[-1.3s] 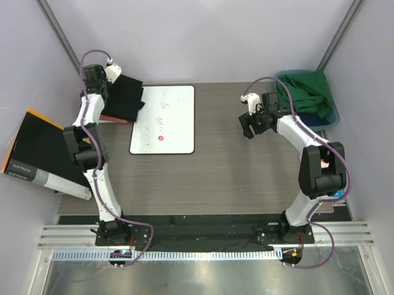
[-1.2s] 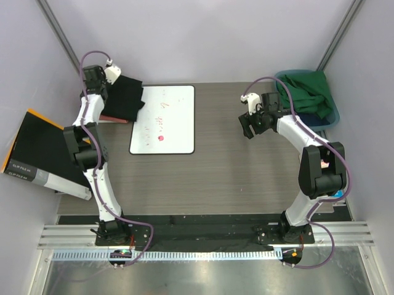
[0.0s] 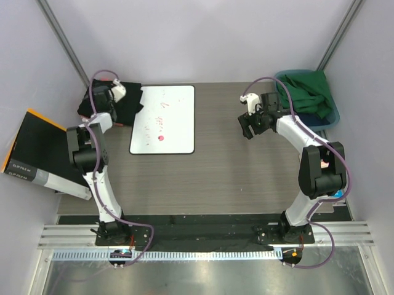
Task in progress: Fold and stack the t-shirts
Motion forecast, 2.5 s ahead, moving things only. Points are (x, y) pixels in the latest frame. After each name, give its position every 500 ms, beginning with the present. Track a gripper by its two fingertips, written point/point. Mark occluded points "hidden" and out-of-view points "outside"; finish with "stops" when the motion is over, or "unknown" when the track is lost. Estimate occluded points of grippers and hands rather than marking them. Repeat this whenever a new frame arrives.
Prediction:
robot's left gripper: (88, 97)/(104, 108) (130, 95)/(147, 108) (153, 103)/(171, 112) (150, 93)/(171, 102) (134, 128)/(156, 132) (123, 148)/(145, 149)
robot's right gripper: (244, 135)/(256, 126) (244, 132)/(259, 120) (253, 119)/(273, 109) (239, 104)/(258, 96) (251, 124)/(273, 122) (261, 135)/(283, 136)

